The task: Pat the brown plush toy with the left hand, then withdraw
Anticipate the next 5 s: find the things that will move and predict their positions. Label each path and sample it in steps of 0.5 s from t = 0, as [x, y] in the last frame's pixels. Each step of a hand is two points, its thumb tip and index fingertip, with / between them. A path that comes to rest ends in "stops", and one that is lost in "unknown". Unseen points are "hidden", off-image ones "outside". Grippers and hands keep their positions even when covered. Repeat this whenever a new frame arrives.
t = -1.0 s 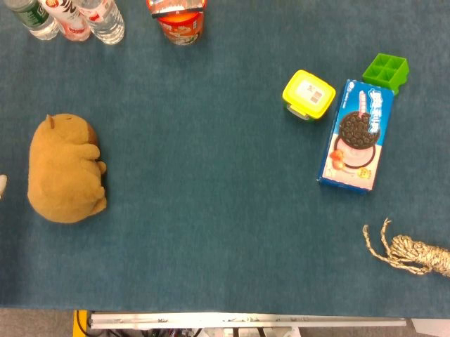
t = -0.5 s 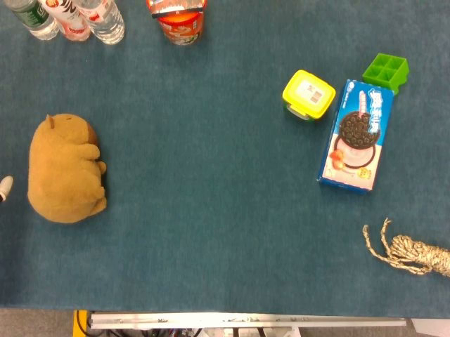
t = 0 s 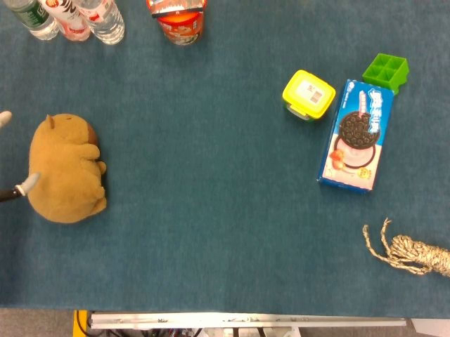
brown plush toy: [65, 170] [65, 170] [68, 170] [79, 169] [101, 169] [109, 167] [110, 168] [112, 166] [111, 166] stops
left robot hand: [37, 175]/[9, 114] [46, 170]/[37, 122] [56, 178]/[51, 129] [85, 188]/[83, 135] [120, 201]/[122, 139] [131, 216]/[140, 146] [137, 236]/[159, 169] [140, 239]/[168, 176] [138, 236]/[165, 168] [139, 244]/[167, 180] [137, 233]/[162, 168]

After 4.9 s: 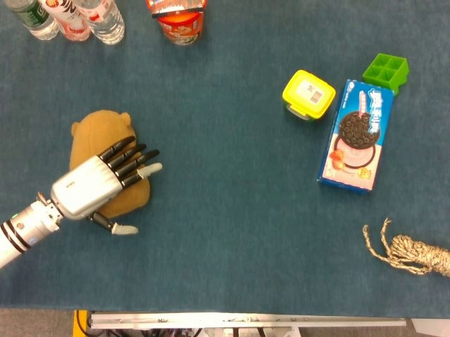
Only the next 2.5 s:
left robot hand: [137, 230]/[161, 166] [137, 245]/[164, 176] [134, 246]/[158, 179] [129, 226]/[147, 156] [101, 200]/[107, 127] [63, 180]/[58, 105]

